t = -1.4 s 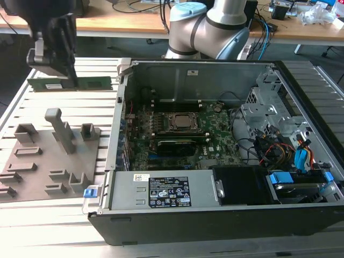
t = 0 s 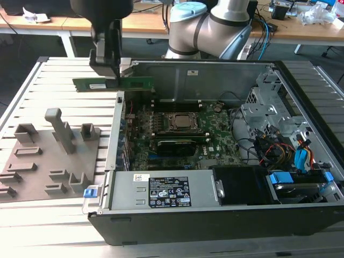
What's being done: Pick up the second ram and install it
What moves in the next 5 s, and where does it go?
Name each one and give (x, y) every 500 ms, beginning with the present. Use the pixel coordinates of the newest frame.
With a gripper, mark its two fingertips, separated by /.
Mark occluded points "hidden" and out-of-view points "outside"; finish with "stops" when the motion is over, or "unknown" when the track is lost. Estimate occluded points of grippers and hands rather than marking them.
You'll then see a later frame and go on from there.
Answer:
green RAM stick: (113, 84) (127, 84) (140, 84) (153, 84) (166, 84) (173, 87) (179, 89) (185, 92) (192, 95) (198, 98) (198, 99)
gripper: (113, 85)/(113, 87) (122, 85)/(121, 87) (135, 85)/(135, 87) (149, 85)/(149, 86) (166, 84)/(166, 86) (169, 85)/(169, 87) (176, 87)/(176, 89) (184, 93)/(184, 94) (192, 97)/(192, 98) (197, 98)/(197, 100) (197, 98)/(198, 100)

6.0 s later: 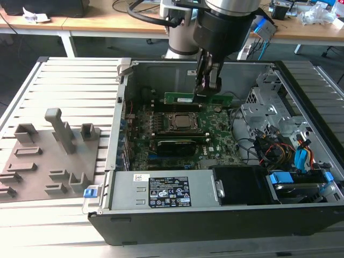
green RAM stick: (198, 99) (198, 101) (198, 104) (197, 106) (196, 109) (196, 111) (195, 107) (194, 106) (194, 108) (193, 110) (193, 112)
gripper: (197, 99)/(197, 101) (197, 101)/(197, 102) (197, 103)/(197, 105) (196, 106)/(196, 108) (196, 109)/(196, 110) (195, 111)/(195, 112) (194, 107)/(194, 108) (193, 106)/(193, 107) (193, 109)/(193, 110) (192, 111)/(192, 112) (192, 113)/(192, 114)

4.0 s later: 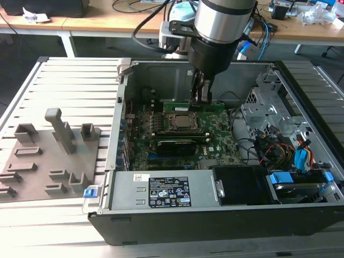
green RAM stick: (194, 108) (193, 110) (193, 112) (192, 113) (191, 114) (191, 116) (190, 117) stops
gripper: (193, 109)/(193, 110) (192, 111)/(192, 112) (192, 113)/(192, 114) (191, 114)/(191, 115) (190, 116)/(190, 117) (190, 117)/(190, 118) (190, 118)/(190, 119) stops

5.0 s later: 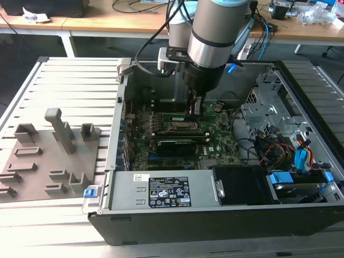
green RAM stick: (188, 118) (188, 119) (187, 119) (187, 119) (186, 119) (184, 123) (183, 127) (182, 128) (182, 129) stops
gripper: (188, 119)/(188, 120) (188, 118)/(188, 119) (187, 117)/(187, 118) (186, 117)/(186, 118) (185, 119)/(185, 120) (184, 124)/(184, 125) (182, 127)/(182, 128) (182, 128)/(182, 130) (181, 130)/(181, 132) stops

